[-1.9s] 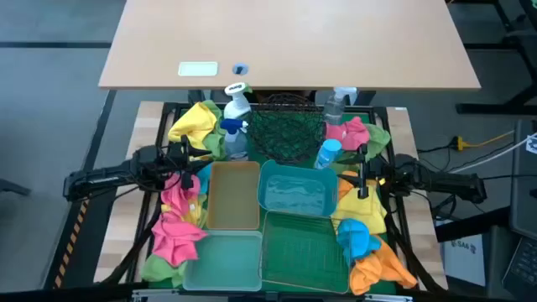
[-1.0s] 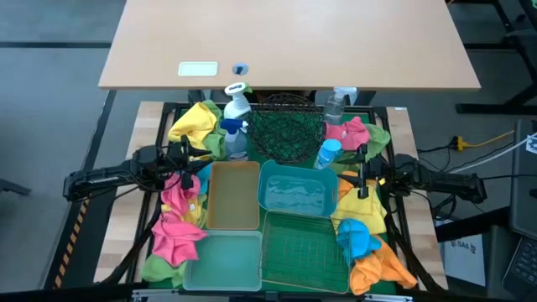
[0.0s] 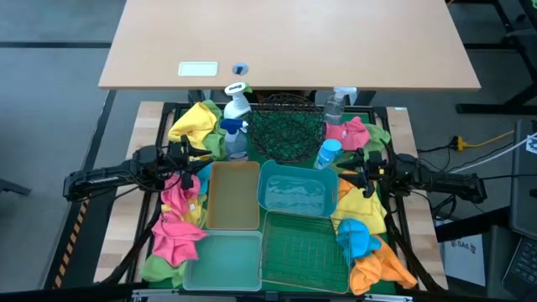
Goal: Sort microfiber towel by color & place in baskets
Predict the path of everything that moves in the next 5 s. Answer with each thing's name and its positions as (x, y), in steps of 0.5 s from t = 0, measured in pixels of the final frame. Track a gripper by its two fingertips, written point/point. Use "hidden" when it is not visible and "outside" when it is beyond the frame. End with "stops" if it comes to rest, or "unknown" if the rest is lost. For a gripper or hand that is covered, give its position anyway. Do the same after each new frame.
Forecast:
pink microfiber towel: (347, 134) (347, 134) (347, 134) (347, 134) (347, 134) (347, 135) (346, 136) (346, 136) (346, 130) (355, 112) (358, 110)
robot's right gripper: (338, 174)/(337, 165) (360, 151)/(360, 141) (370, 119)/(379, 115) (365, 121)/(375, 120) (354, 129)/(364, 129) (347, 131)/(357, 130) (343, 137)/(352, 136) (346, 137)/(347, 137) (349, 122)/(350, 122) (370, 86)/(370, 86) (381, 80)/(381, 80)

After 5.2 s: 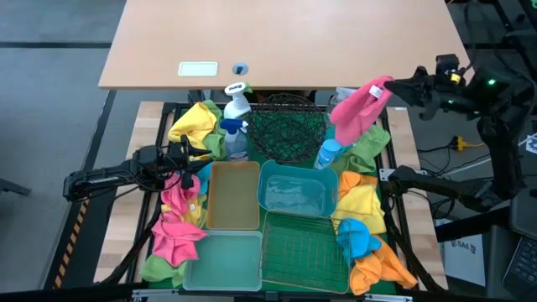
pink microfiber towel: (358, 112) (359, 109) (344, 125) (319, 153) (293, 173) (281, 181) (288, 190) (291, 193) (290, 191) stops
robot's left gripper: (211, 153)/(212, 160) (211, 153)/(212, 160) (211, 153)/(212, 160) (211, 153)/(212, 160) (211, 153)/(212, 160) (211, 153)/(212, 160) (212, 153)/(212, 161) (212, 153)/(212, 161) (212, 153)/(212, 161) (203, 144)/(204, 151) (193, 157)/(195, 162)
robot's right gripper: (384, 81)/(384, 81) (388, 77)/(388, 77) (351, 78)/(351, 78) (320, 126)/(320, 126) (291, 153)/(291, 153) (291, 172)/(291, 172) (301, 207)/(301, 206) (298, 176)/(298, 176) (297, 175)/(297, 168) (302, 176)/(303, 163) (304, 180)/(304, 167)

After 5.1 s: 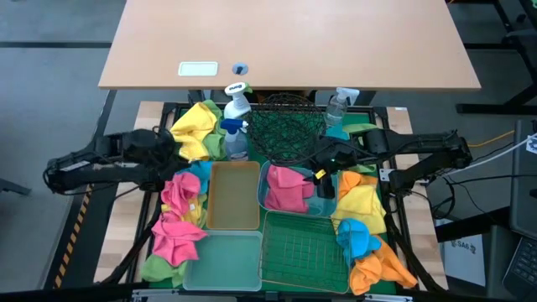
pink microfiber towel: (180, 192) (180, 192) (180, 193) (187, 188) (230, 176) (263, 171) (281, 178) (290, 186) stops
robot's left gripper: (189, 162)/(191, 166) (183, 174)/(187, 176) (189, 178)/(192, 179) (213, 174)/(213, 174) (228, 152)/(228, 152) (260, 151)/(260, 151) (289, 162)/(289, 162) (297, 176)/(297, 176) (299, 177)/(298, 182) (296, 178)/(295, 187) (279, 183)/(278, 191)
robot's right gripper: (304, 180)/(304, 167) (304, 180)/(304, 167) (304, 180)/(304, 167) (309, 177)/(309, 164) (326, 160)/(327, 146) (327, 157)/(329, 144) (337, 159)/(338, 146) (350, 151)/(353, 138) (353, 145)/(357, 133) (354, 145)/(359, 133) (353, 154)/(357, 142)

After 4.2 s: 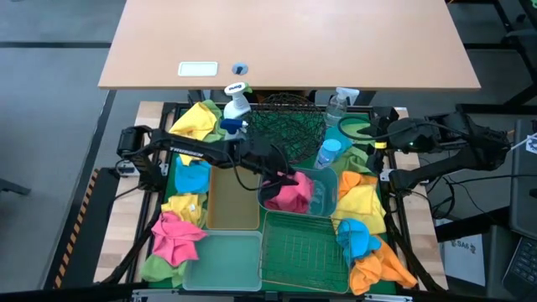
robot's left gripper: (298, 177)/(298, 184) (289, 180)/(288, 189) (274, 183)/(272, 191) stops
robot's right gripper: (353, 145)/(358, 133) (353, 149)/(358, 137) (352, 156)/(356, 145) (352, 144)/(359, 134) (357, 136)/(364, 128) (353, 127)/(361, 121) (341, 133)/(349, 128) (336, 139)/(344, 135) (330, 143)/(338, 140) (334, 143)/(334, 143) (337, 140)/(337, 140)

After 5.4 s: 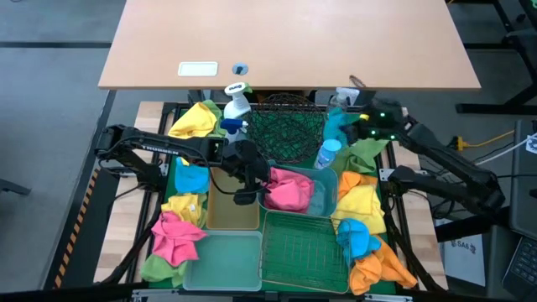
blue microfiber towel: (338, 127) (332, 106) (322, 101) (314, 105) (312, 109) (310, 116) (297, 138) (294, 143) stops
robot's left gripper: (272, 184)/(270, 192) (273, 183)/(272, 192) (273, 184)/(271, 192) (269, 185)/(267, 193) (269, 185)/(267, 193) (266, 185)/(265, 193) (242, 179)/(241, 187) (213, 173)/(214, 181) (200, 168)/(202, 177) (201, 167)/(202, 175) (204, 174)/(205, 175)
robot's right gripper: (340, 127)/(340, 127) (344, 99)/(344, 98) (328, 97)/(328, 96) (319, 101)/(320, 101) (318, 104)/(318, 104) (317, 107)/(318, 106) stops

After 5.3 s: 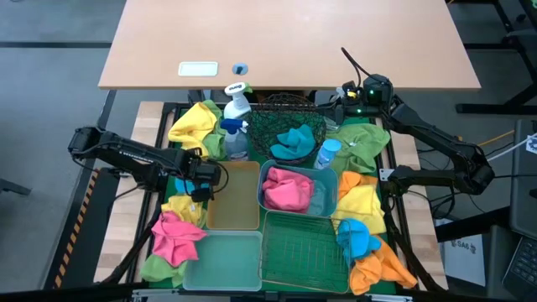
blue microfiber towel: (194, 179) (204, 177) (223, 170) (237, 146) (245, 112) (260, 108) (290, 119) (295, 134) stops
yellow microfiber towel: (192, 130) (194, 130) (196, 134) (195, 138) stops
robot's left gripper: (206, 176)/(206, 177) (223, 171)/(223, 171) (238, 152)/(238, 152) (254, 117)/(254, 117) (237, 60)/(237, 60) (258, 52)/(258, 52) (295, 74)/(295, 74) (295, 112)/(295, 112) (286, 121)/(286, 121) (281, 113)/(283, 119) (275, 109)/(278, 116)
robot's right gripper: (316, 109)/(319, 106) (316, 109)/(319, 106) (316, 109)/(319, 106) (316, 109)/(319, 106) (316, 109)/(319, 106) (316, 109)/(319, 106) (316, 109)/(319, 106) (323, 110)/(324, 106) (332, 137)/(331, 131) (333, 179)/(330, 170) (340, 201)/(336, 191)

